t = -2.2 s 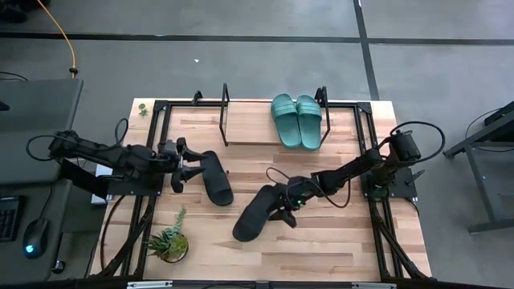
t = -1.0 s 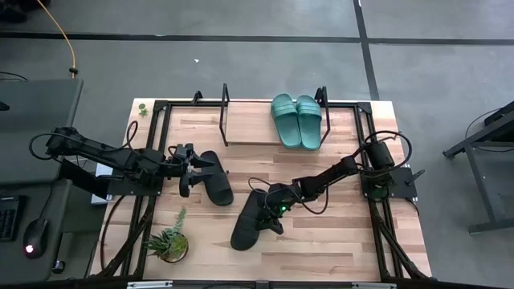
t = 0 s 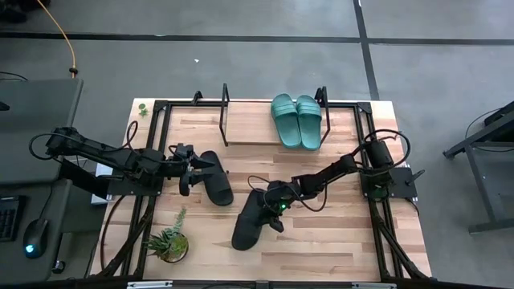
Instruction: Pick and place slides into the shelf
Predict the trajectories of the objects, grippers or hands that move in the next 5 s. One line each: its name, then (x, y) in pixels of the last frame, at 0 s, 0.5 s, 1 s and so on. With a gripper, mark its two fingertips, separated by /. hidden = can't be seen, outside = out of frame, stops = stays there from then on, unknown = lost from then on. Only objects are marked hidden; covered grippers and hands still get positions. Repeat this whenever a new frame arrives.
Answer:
black slide sandal: (250, 220) (251, 200) (255, 179) (255, 165) (253, 158) stops
robot's left gripper: (214, 165)/(214, 174) (213, 168)/(214, 176) (216, 168)/(217, 176) (220, 171)/(221, 178) (225, 174)/(226, 180) (227, 175)/(229, 181) (226, 174)/(228, 180) (227, 173)/(229, 179) (230, 176)/(231, 182) (231, 176)/(233, 183) (232, 177)/(232, 178)
robot's right gripper: (256, 224)/(256, 224) (257, 209)/(257, 209) (257, 187)/(257, 187) (256, 175)/(256, 175) (255, 170)/(255, 170) stops

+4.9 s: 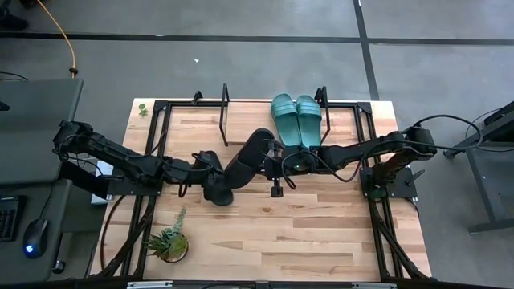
black slide sandal: (249, 158) (250, 157) (249, 154) (250, 151) (261, 147) (260, 134) (265, 128) (264, 126) stops
robot's left gripper: (232, 176)/(232, 178) (232, 175)/(232, 176) (232, 173)/(232, 175) (233, 168)/(233, 170) (246, 165)/(247, 166) (248, 153)/(249, 154) (259, 149)/(260, 149) (258, 147)/(259, 147) (255, 142)/(256, 141) (259, 142)/(260, 141) (260, 143)/(261, 143)
robot's right gripper: (252, 171)/(252, 171) (252, 170)/(252, 168) (257, 161)/(259, 153) (268, 160)/(270, 152) (273, 162)/(275, 154) (276, 163)/(278, 154) stops

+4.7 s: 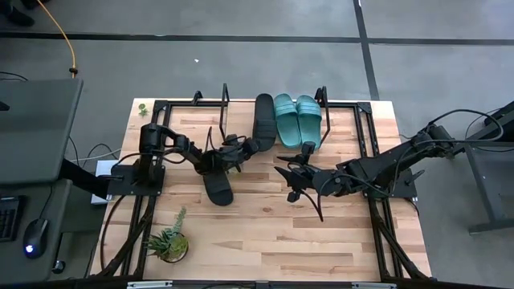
robot's left gripper: (260, 143)/(261, 142) (260, 143)/(261, 143) (260, 145)/(262, 144) (260, 148)/(267, 148) (262, 153)/(270, 153) (268, 163)/(274, 170) (263, 166)/(265, 178) (244, 160)/(245, 173) (235, 158)/(234, 175) stops
robot's right gripper: (275, 166)/(277, 158) (275, 167)/(277, 158) (275, 168)/(277, 159) (275, 168)/(277, 159) (274, 169)/(276, 160) (274, 169)/(277, 161) (277, 165)/(279, 157) (273, 158)/(275, 150) (260, 148)/(261, 140) (253, 135)/(255, 127) (247, 129)/(248, 122)

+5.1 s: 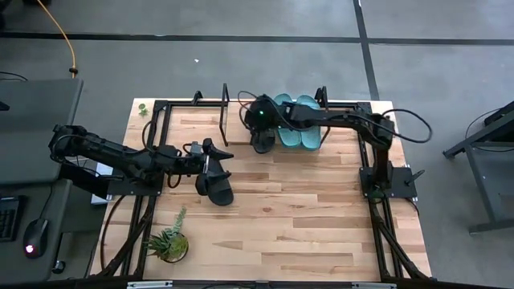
robot's left gripper: (233, 157)/(232, 174) (233, 157)/(232, 174) (233, 157)/(232, 174) (233, 157)/(232, 174) (233, 157)/(232, 174) (224, 156)/(222, 173) stops
robot's right gripper: (246, 129)/(247, 122) (250, 128)/(252, 122) (258, 124)/(260, 118) (255, 122)/(257, 115) (250, 121)/(251, 114) (242, 146)/(243, 139) (239, 186)/(237, 178) (234, 200)/(232, 193) (232, 192)/(231, 184) (231, 192)/(229, 185) (228, 193)/(226, 186)

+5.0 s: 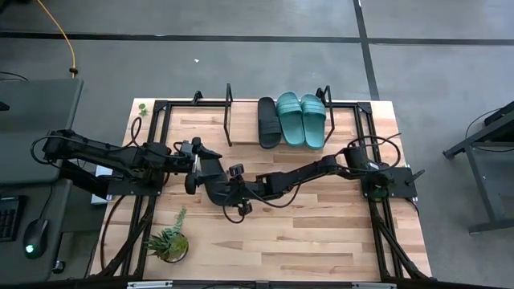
robot's left gripper: (222, 157)/(220, 174) (222, 156)/(221, 173) (222, 156)/(221, 173) (221, 156)/(221, 173) (221, 155)/(221, 172) (221, 155)/(221, 172) (221, 155)/(221, 172) (221, 155)/(221, 172) (221, 154)/(221, 170) (216, 149)/(217, 165) (204, 144)/(205, 160)
robot's right gripper: (228, 193)/(226, 186) (226, 193)/(224, 186) (226, 193)/(224, 185) (225, 192)/(223, 184) (224, 187)/(223, 179) (226, 182)/(225, 175) (226, 181)/(225, 174) (225, 179)/(225, 178) (226, 178)/(226, 178) stops

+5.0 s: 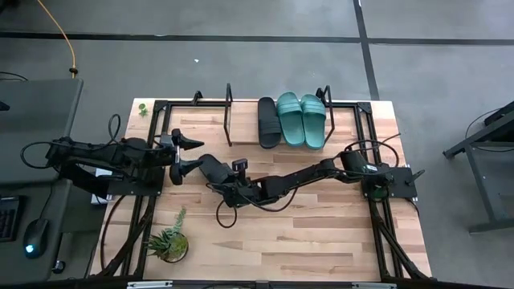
black slide sandal: (220, 175) (222, 178) (230, 167) (236, 153) (241, 132) (243, 127) (244, 122) stops
robot's right gripper: (229, 175)/(229, 175) (232, 174)/(232, 174) (239, 165)/(239, 165) (245, 154)/(245, 154) (253, 133)/(253, 133) (259, 116)/(259, 116) (256, 116)/(256, 116) (251, 122)/(251, 122) (249, 124)/(249, 124) (251, 127)/(251, 127) (250, 129)/(250, 129)

